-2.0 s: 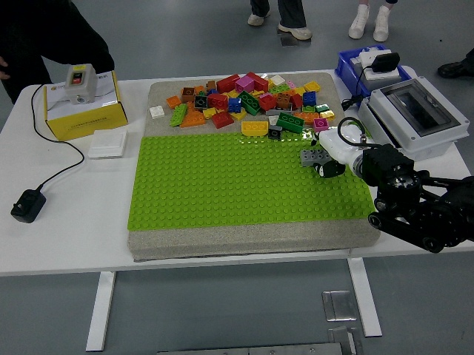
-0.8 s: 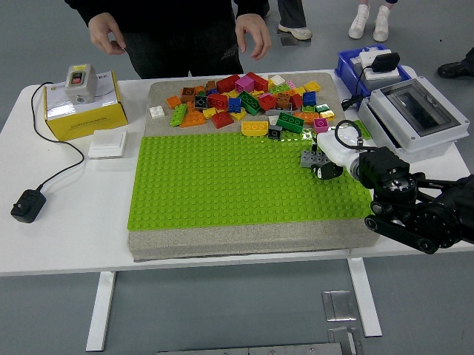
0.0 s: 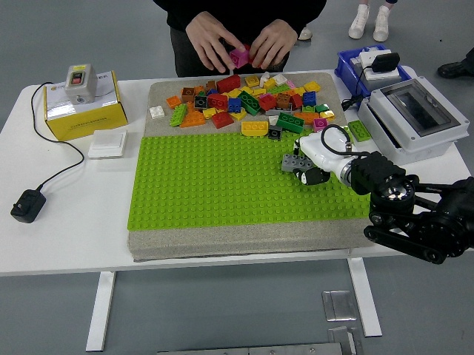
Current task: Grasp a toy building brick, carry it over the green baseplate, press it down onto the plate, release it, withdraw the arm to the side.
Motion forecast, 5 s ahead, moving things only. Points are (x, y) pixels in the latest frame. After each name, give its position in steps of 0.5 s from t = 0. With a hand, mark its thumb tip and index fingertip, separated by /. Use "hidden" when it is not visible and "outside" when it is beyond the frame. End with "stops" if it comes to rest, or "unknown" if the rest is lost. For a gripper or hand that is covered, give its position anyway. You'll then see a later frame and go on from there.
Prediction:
grey building brick: (298, 163) (253, 180) (235, 170) (236, 168) (241, 174) (244, 180) stops
long red brick: (250, 54) (247, 7) (295, 71) (302, 83) (301, 82) (301, 82) (301, 82) hidden hidden (301, 82) (301, 82)
small pink brick: (240, 55) hidden (213, 35) (238, 31) (265, 39) (272, 78) (273, 87) (273, 87) (273, 87) hidden hidden
small pink brick: (238, 60) hidden (210, 37) (232, 30) (226, 25) (239, 72) (246, 85) (246, 86) (246, 87) (246, 87) hidden
long yellow brick: (255, 128) (255, 128) (255, 128) (255, 128) (255, 128) (255, 128) (255, 128) (255, 128) (250, 126) (239, 121) (237, 118)
small black brick: (275, 132) (275, 132) (275, 132) (275, 132) (275, 132) (275, 132) (275, 132) (275, 132) (268, 129) (254, 121) (252, 121)
white and black robot hand: (295, 171)/(295, 154) (252, 189)/(249, 169) (234, 179)/(232, 160) (235, 176)/(232, 158) (240, 181)/(237, 164) (244, 187)/(241, 170) (247, 189)/(245, 172) (247, 189)/(245, 172) (248, 188)/(244, 171) stops
human hand on the left: (244, 49)/(233, 68) (239, 16)/(242, 26) (221, 24)/(219, 43) (237, 20)/(233, 42) (231, 17)/(229, 35) (241, 64)/(236, 71) (245, 77)/(239, 85) (211, 63)/(208, 69) (195, 57)/(193, 62) (193, 55)/(192, 60) (191, 54)/(190, 60)
human hand on the right: (251, 56)/(255, 66) (255, 8)/(248, 21) (299, 66)/(307, 76) (256, 32)/(256, 50) (264, 30)/(264, 49) (272, 70)/(273, 84) (283, 80)/(290, 89) (281, 89)/(289, 101) (269, 101)/(278, 116) (247, 105)/(252, 122) (241, 98)/(250, 119)

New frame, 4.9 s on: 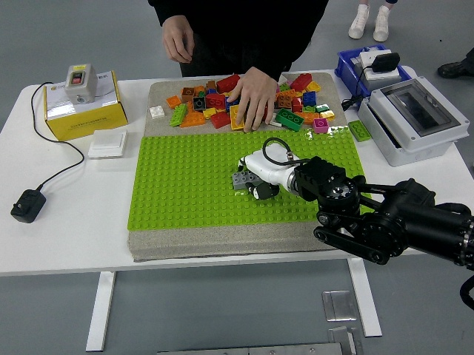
white and black robot hand: (247, 185)/(240, 170) (249, 187)/(242, 171) (250, 186)/(244, 170) (244, 176)/(238, 158) (250, 186)/(242, 169) (253, 192)/(244, 177) (252, 192)/(243, 181) (253, 193)/(243, 182) (254, 193)/(245, 183) (253, 195)/(245, 184) (250, 190)/(243, 183)
human hand on the left: (191, 54)/(190, 60) (188, 56)/(187, 63) (162, 55)/(160, 58) (146, 71)/(140, 68) (163, 110)/(158, 121) (173, 134)/(168, 154) stops
human hand on the right: (229, 100)/(238, 123) (291, 91)/(296, 103) (291, 38)/(295, 42) (306, 56)/(311, 61) (311, 106)/(323, 122) (314, 136)/(329, 160) stops

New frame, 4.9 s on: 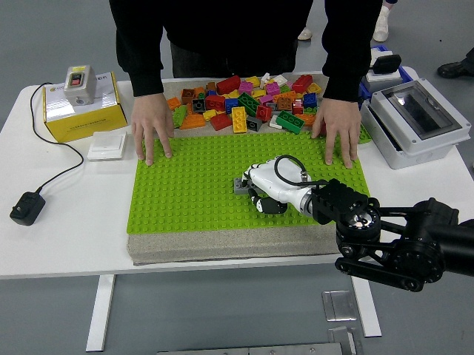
white and black robot hand: (250, 190)/(244, 183) (249, 192)/(242, 183) (248, 193)/(241, 184) (252, 185)/(245, 176) (264, 167)/(257, 159) (297, 158)/(284, 141) (339, 137)/(317, 126) (382, 111)/(351, 114) (404, 111)/(368, 107) (417, 117)/(379, 107) (421, 119)/(382, 104)
human hand on the right: (313, 137)/(329, 163) (313, 136)/(329, 163) (313, 136)/(328, 163) (313, 135)/(328, 161) (313, 134)/(328, 158) (217, 79)/(236, 88) (159, 46)/(180, 47) outside outside outside outside

